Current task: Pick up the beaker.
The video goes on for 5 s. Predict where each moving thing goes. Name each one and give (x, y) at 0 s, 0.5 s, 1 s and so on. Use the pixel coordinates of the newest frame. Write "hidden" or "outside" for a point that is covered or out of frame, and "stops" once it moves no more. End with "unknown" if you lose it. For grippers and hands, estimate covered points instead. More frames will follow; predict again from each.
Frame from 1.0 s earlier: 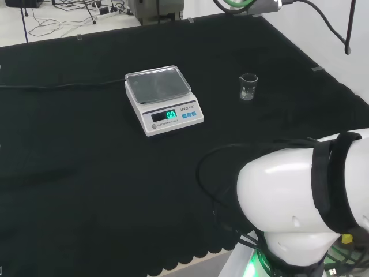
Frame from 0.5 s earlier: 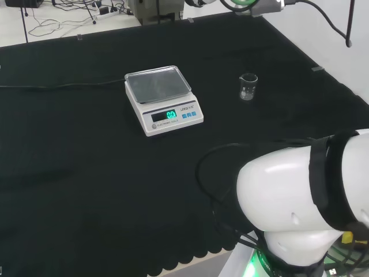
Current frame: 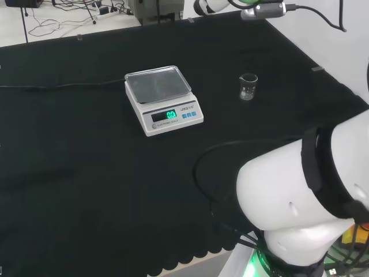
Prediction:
robot's hand: outside (217, 9) (220, 21) (230, 22) (233, 36) (238, 45) (237, 55) (238, 62) (239, 70) (242, 75) (237, 73)

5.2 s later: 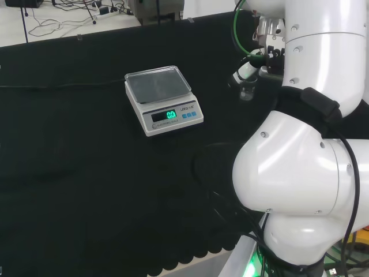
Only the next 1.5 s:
small clear glass beaker: (248, 87) (248, 88) (255, 92) (257, 82)
robot's hand: (238, 75) (239, 84) (245, 90) (247, 79)

